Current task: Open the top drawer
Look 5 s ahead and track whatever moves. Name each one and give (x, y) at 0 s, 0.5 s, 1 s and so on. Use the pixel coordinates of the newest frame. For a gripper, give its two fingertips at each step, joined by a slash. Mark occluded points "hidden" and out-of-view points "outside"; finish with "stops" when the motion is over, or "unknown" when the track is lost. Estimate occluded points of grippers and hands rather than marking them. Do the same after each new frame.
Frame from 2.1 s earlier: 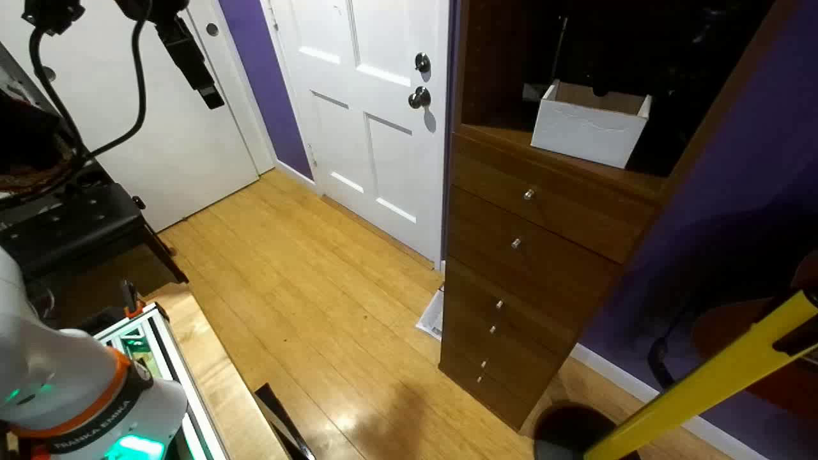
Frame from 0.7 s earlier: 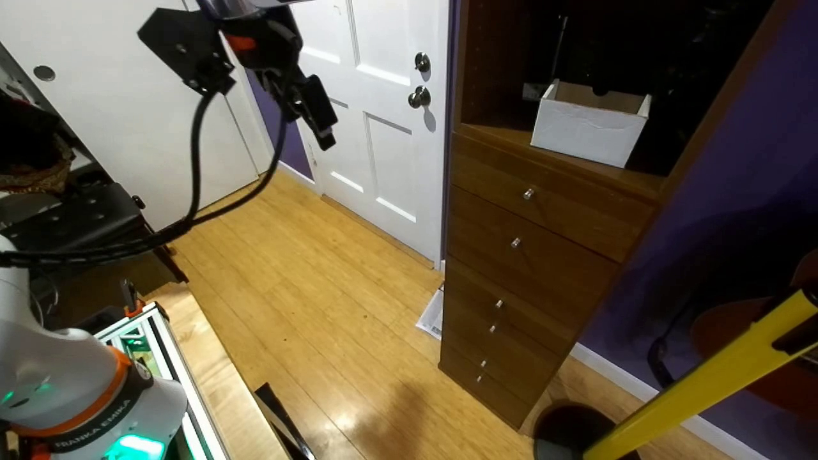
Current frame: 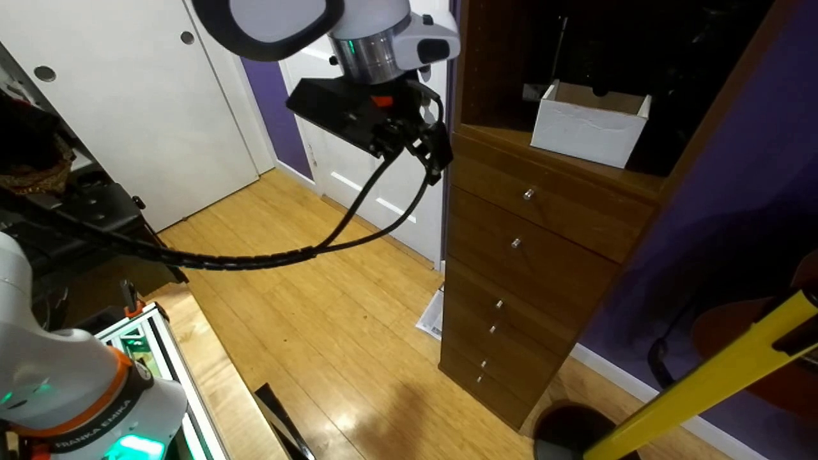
brown wooden drawer: (544, 198) (544, 198) (544, 198) (544, 198) (544, 198) (544, 198) (544, 198) (544, 198) (544, 198) (538, 203) (523, 217)
gripper: (435, 182)/(394, 162) (477, 200)/(431, 180) (475, 196)/(430, 177) (484, 195)/(437, 178) (515, 211)/(468, 193) (534, 206)/(492, 188) (542, 204)/(511, 190) (534, 204)/(523, 199) (531, 204)/(524, 201) (521, 216)/(513, 213) (494, 245)/(487, 241)

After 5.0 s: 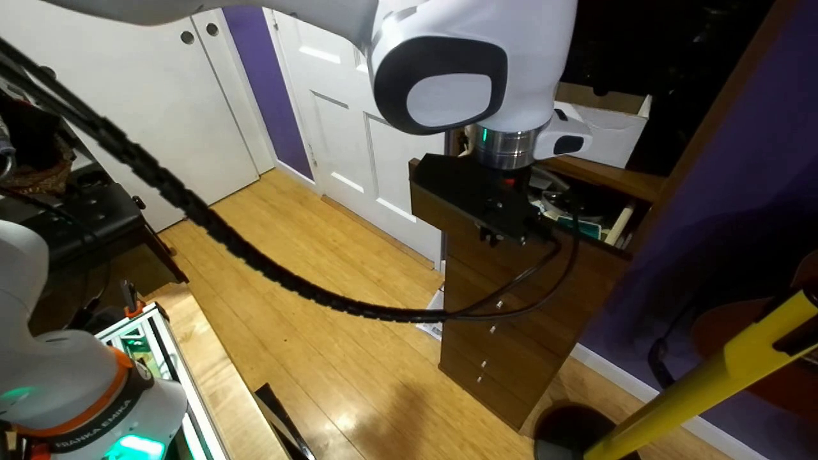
brown wooden drawer: (523, 217) (514, 225) (510, 229) (510, 229) (510, 229) (510, 229) (510, 229) (510, 229) (508, 231) (504, 236) (500, 240)
gripper: (494, 245)/(487, 241) (471, 280)/(458, 272) (466, 315)/(425, 288) (442, 269)/(390, 235) (458, 180)/(401, 150) (501, 182)/(449, 158) (512, 203)/(462, 179) (511, 214)/(462, 190) (497, 233)/(448, 207) (479, 243)/(433, 213) (482, 239)/(436, 210)

